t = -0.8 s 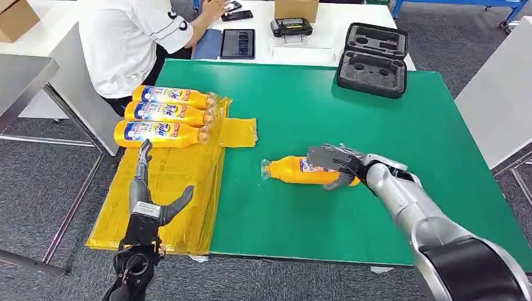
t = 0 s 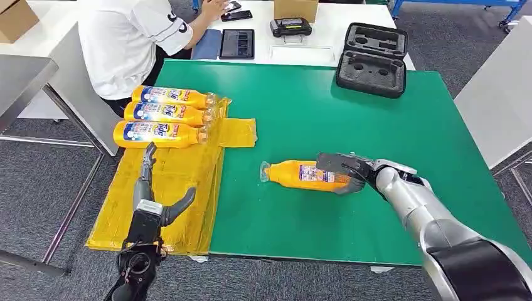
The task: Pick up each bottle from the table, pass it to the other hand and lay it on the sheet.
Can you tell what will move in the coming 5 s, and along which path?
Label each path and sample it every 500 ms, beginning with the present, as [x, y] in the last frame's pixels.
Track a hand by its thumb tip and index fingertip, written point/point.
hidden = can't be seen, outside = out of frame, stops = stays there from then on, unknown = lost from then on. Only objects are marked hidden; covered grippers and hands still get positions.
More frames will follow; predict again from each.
orange detergent bottle: [309, 175] [309, 179] [303, 178] [282, 147] [260, 152] [240, 166] [230, 177] [219, 188] [221, 192] [222, 195] [215, 207]
left robot hand: [194, 189]/[153, 143] [194, 190]/[154, 145] [194, 190]/[154, 146] [183, 190]/[145, 149] [195, 201]/[172, 153] [210, 212]/[204, 156] [215, 210]/[213, 153] [219, 208]/[223, 149] [225, 220]/[232, 158] [230, 231]/[242, 168] [212, 235]/[234, 170]
right robot hand: [334, 192]/[319, 164] [332, 193]/[317, 167] [328, 193]/[318, 168] [303, 175]/[306, 139] [278, 185]/[286, 145] [257, 202]/[265, 160] [247, 215]/[254, 175] [237, 229]/[244, 190] [238, 232]/[245, 193] [239, 235]/[246, 196] [235, 244]/[238, 203]

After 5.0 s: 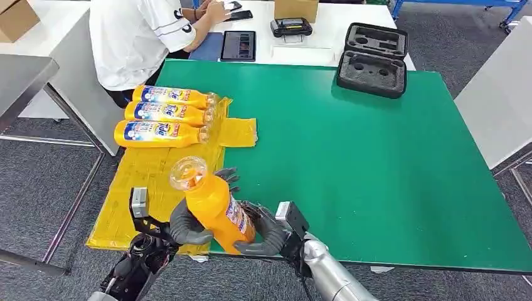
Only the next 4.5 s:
orange detergent bottle: [215, 207] [219, 206] [220, 210] [220, 208] [192, 173] [166, 145] [147, 152] [149, 175] [157, 193] [165, 200]
left robot hand: [212, 235]/[234, 170] [219, 234]/[240, 170] [225, 229]/[236, 190] [227, 229]/[235, 188] [206, 193]/[209, 173] [180, 166]/[163, 138] [145, 167]/[154, 135] [144, 187]/[171, 161] [152, 205]/[180, 182] [158, 210]/[187, 186]
right robot hand: [235, 244]/[238, 203] [239, 244]/[241, 204] [239, 247]/[244, 207] [246, 241]/[241, 193] [273, 210]/[262, 176] [296, 200]/[283, 166] [310, 195]/[295, 157] [318, 191]/[303, 153] [327, 188]/[313, 148] [324, 189]/[310, 150]

